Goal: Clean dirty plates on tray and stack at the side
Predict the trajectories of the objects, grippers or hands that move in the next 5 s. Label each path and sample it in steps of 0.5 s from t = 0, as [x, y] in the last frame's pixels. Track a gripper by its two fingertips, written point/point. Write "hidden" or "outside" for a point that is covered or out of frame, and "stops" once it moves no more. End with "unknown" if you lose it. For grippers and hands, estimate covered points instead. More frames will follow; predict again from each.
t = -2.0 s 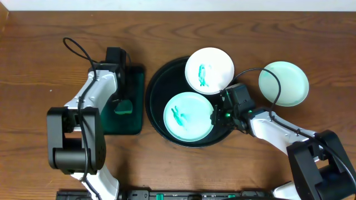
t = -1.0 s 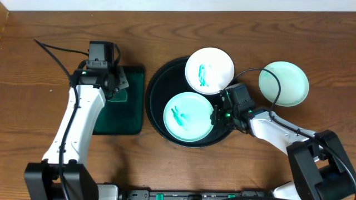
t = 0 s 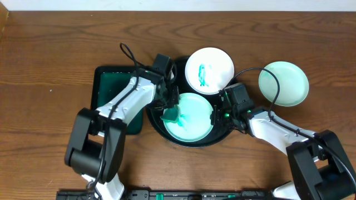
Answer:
green sponge: [171, 110] [174, 110] [195, 119] [176, 118] [178, 114] [176, 113] [174, 111] [175, 114] [178, 117] [175, 115] [159, 107]
robot's left gripper: [172, 104]/[173, 104] [176, 106]/[178, 106] [201, 114]/[202, 114] [174, 115]/[176, 115] [183, 110]/[184, 110] [198, 112]/[199, 112] [173, 107]/[174, 106] [195, 113]/[196, 113] [195, 116]/[196, 116] [175, 112]/[176, 112] [160, 98]/[162, 98]

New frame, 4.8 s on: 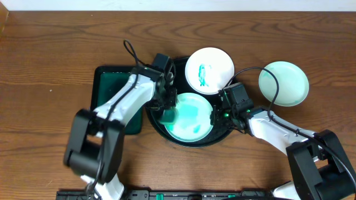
green sponge: [169, 111] [143, 102] [118, 102] [120, 105] stops
mint green plate: [189, 117] [190, 118] [196, 118] [209, 107] [217, 98] [225, 92] [227, 87] [220, 91] [215, 91] [237, 87] [280, 82]
robot's left gripper: [168, 105]/[169, 105] [140, 94]/[142, 94] [113, 93]/[115, 93] [118, 97]/[119, 97] stops
robot's right gripper: [211, 117]/[211, 117] [212, 118]/[212, 118] [219, 113]/[219, 113] [235, 102]/[235, 102] [234, 91]/[234, 91] [242, 81]/[242, 81] [240, 78]/[240, 78] [229, 84]/[229, 84] [225, 92]/[225, 92] [268, 85]/[268, 85] [309, 100]/[309, 100]

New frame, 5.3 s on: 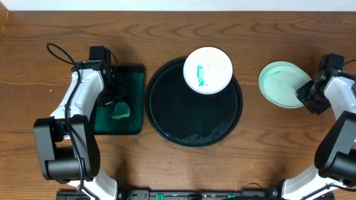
green sponge: [121, 107] [121, 107] [121, 107] [121, 107] [121, 107] [121, 107] [121, 106] [120, 102] [125, 102] [143, 99] [169, 102]
white plate: [208, 70] [208, 70] [208, 70] [208, 70] [207, 71] [202, 79] [196, 97] [187, 110] [189, 109] stops
robot's left gripper: [118, 100]/[119, 99] [118, 100]/[119, 99] [118, 100]/[119, 99] [118, 100]/[119, 99] [118, 100]/[119, 99] [118, 100]/[119, 99] [118, 100]/[119, 99] [119, 98]/[120, 98] [120, 98]/[121, 98] [142, 92]/[144, 91] [173, 92]/[175, 92]
robot's right gripper: [305, 102]/[310, 107] [293, 86]/[302, 94] [232, 76]/[247, 74] [220, 71]/[235, 66] [222, 67]/[227, 65] [224, 67]/[224, 67] [217, 88]/[217, 88] [207, 98]/[207, 98] [212, 99]/[212, 99] [213, 103]/[213, 103] [212, 103]/[212, 103]

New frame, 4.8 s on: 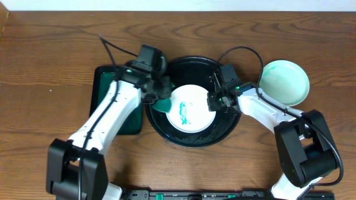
green sponge: [163, 99] [177, 106] [178, 108] [179, 110] [179, 112] [181, 109] [190, 104] [186, 105] [185, 105] [187, 104] [189, 103]
robot's left gripper: [165, 91]/[166, 91] [180, 99]/[181, 99] [199, 105]/[200, 105] [193, 108]/[194, 108] [176, 109]/[178, 108] [180, 102]/[182, 101] [196, 98]/[197, 98] [195, 98]/[196, 98] [177, 101]/[179, 101] [169, 95]/[170, 95] [185, 92]/[186, 91]

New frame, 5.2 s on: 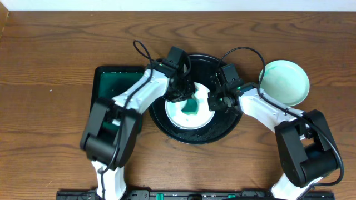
green sponge: [190, 103] [196, 102] [198, 100] [201, 99] [204, 103] [200, 104] [178, 104] [162, 100] [146, 96] [128, 96] [114, 98]
robot's left gripper: [191, 96]/[192, 95] [198, 97]/[199, 97] [200, 93]/[201, 93] [201, 91]/[202, 91] [206, 98]/[207, 97] [195, 101]/[196, 101] [173, 100]/[175, 100] [163, 96]/[165, 96] [137, 85]/[139, 85] [109, 87]/[110, 86] [110, 89]/[111, 89]
robot's right gripper: [212, 103]/[212, 103] [212, 103]/[212, 103] [212, 103]/[212, 103] [212, 103]/[212, 103] [212, 103]/[212, 103] [213, 103]/[213, 103] [213, 104]/[213, 104] [211, 104]/[211, 104] [211, 104]/[211, 104] [211, 97]/[223, 94] [204, 99]/[215, 99]

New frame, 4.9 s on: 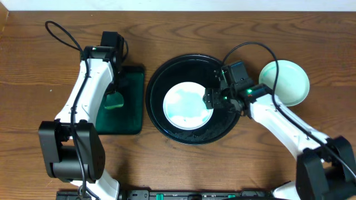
green sponge: [114, 97] [115, 101] [116, 107] stops
white plate: [188, 106] [188, 106] [188, 106] [188, 106] [188, 106] [187, 106] [189, 100] [195, 94] [209, 86] [217, 83] [212, 86]
robot's left gripper: [109, 88]/[111, 88] [111, 94]/[114, 93] [105, 100]/[124, 96] stops
robot's right gripper: [204, 99]/[220, 98] [200, 102]/[212, 102] [197, 104]/[209, 104] [198, 97]/[213, 96] [203, 99]/[216, 98] [207, 96]/[207, 96] [208, 94]/[208, 94] [215, 80]/[215, 80] [221, 73]/[221, 73] [223, 68]/[223, 68] [223, 74]/[223, 74]

